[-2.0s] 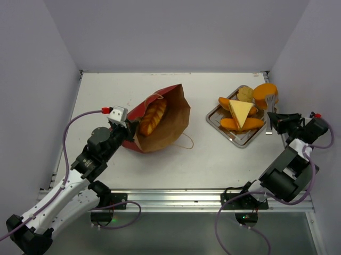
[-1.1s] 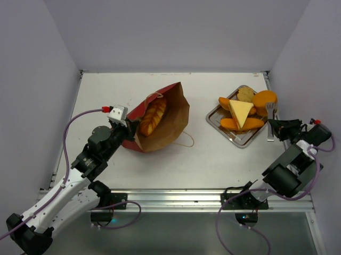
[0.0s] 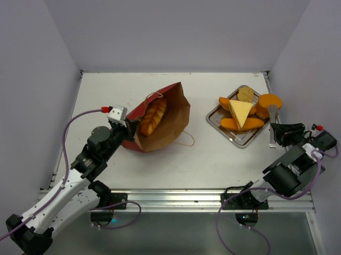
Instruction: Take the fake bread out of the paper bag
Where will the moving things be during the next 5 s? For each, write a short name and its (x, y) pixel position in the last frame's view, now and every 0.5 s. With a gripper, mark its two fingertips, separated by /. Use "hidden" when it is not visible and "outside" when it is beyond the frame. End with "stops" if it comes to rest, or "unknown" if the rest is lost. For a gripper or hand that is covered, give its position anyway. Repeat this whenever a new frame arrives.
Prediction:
red paper bag: (158, 119) (158, 119) (158, 119) (159, 119) (162, 119) (163, 118) (163, 118) (164, 120) (166, 122) (168, 123) (169, 123)
long ridged bread loaf: (153, 116) (153, 116) (153, 116) (155, 116) (158, 115) (159, 115) (160, 115) (164, 117) (166, 120) (167, 120) (170, 120)
metal tongs: (273, 126) (274, 127) (276, 127) (262, 117) (232, 107) (208, 114) (201, 119) (195, 125) (190, 129) stops
robot's left gripper: (138, 121)/(138, 121) (138, 120)/(138, 120) (139, 121)/(139, 121) (141, 120)/(141, 120) (145, 120)/(145, 120) (147, 119)/(147, 119) (149, 120)/(149, 120) (152, 121)/(152, 121) (156, 128)/(156, 128) (156, 126)/(156, 126) (156, 124)/(156, 124)
robot's right gripper: (271, 124)/(270, 129) (273, 126)/(271, 131) (276, 125)/(275, 129) (259, 115)/(259, 117) (235, 108)/(236, 107) (204, 122)/(205, 120) (198, 125)/(199, 123) (198, 130)/(199, 127) (196, 132)/(196, 128) (194, 132)/(193, 127) (192, 132)/(191, 126)

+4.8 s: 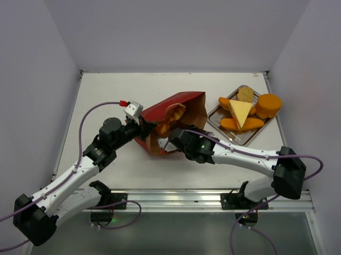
red paper bag: (169, 122) (170, 123) (170, 124) (169, 125) (170, 127) (169, 128) (162, 124) (157, 119) (151, 108) (142, 95) (140, 91)
long ridged bread loaf: (170, 120) (170, 121) (168, 122) (167, 123) (167, 124) (168, 125) (169, 123) (171, 122) (175, 112) (203, 92) (231, 92)
metal tongs: (190, 129) (189, 130) (188, 129) (188, 130) (187, 131) (187, 131) (193, 131) (199, 133) (205, 127) (223, 114) (238, 114)
robot's left gripper: (156, 124)/(156, 124) (155, 124)/(155, 124) (155, 125)/(155, 125) (155, 128)/(155, 128) (154, 128)/(154, 128) (153, 130)/(153, 130) (150, 128)/(150, 128) (145, 121)/(145, 121) (141, 112)/(141, 112) (130, 92)/(130, 92) (120, 89)/(123, 88)
robot's right gripper: (192, 132)/(191, 126) (192, 134)/(191, 126) (191, 134)/(189, 126) (190, 133)/(188, 125) (190, 135)/(188, 127) (188, 132)/(187, 129) (192, 132)/(192, 129) (200, 136)/(200, 132) (207, 133)/(208, 129) (231, 120)/(233, 117) (245, 118)/(248, 115)

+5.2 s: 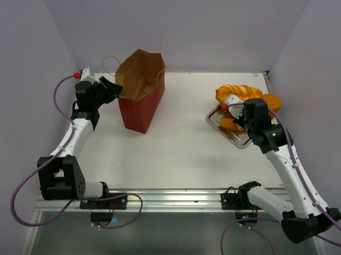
long ridged bread loaf: (239, 94) (245, 102) (244, 104) stops
metal tongs: (242, 116) (244, 120) (243, 121) (242, 121) (242, 121) (242, 120) (241, 118) (240, 118) (240, 119) (238, 120) (205, 129)
robot's left gripper: (116, 90)/(122, 87) (109, 89)/(119, 85) (99, 94)/(113, 91) (101, 100)/(114, 97) (101, 101)/(115, 98) (102, 101)/(115, 98) (102, 101)/(115, 98) (102, 101)/(115, 98) (102, 101)/(115, 99) (102, 101)/(115, 99) (97, 102)/(113, 100)
robot's right gripper: (252, 120)/(254, 117) (256, 125)/(258, 122) (255, 126)/(257, 123) (253, 128)/(258, 122) (252, 127)/(258, 120) (251, 124)/(258, 117) (249, 121)/(256, 114) (247, 122)/(254, 115) (246, 122)/(253, 115) (234, 120)/(241, 113) (200, 133)/(205, 127)

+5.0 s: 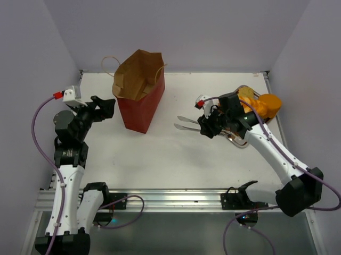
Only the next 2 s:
metal tongs: (205, 129) (198, 134) (195, 138) (195, 140) (194, 141)
robot's left gripper: (97, 102)/(113, 100) (101, 113)/(118, 112) (110, 122)/(126, 123) (120, 129)/(133, 132) (121, 131)/(135, 135)
robot's right gripper: (201, 132)/(206, 127) (194, 140)/(199, 135) (194, 144)/(200, 138) (196, 133)/(209, 122) (215, 116)/(233, 106)

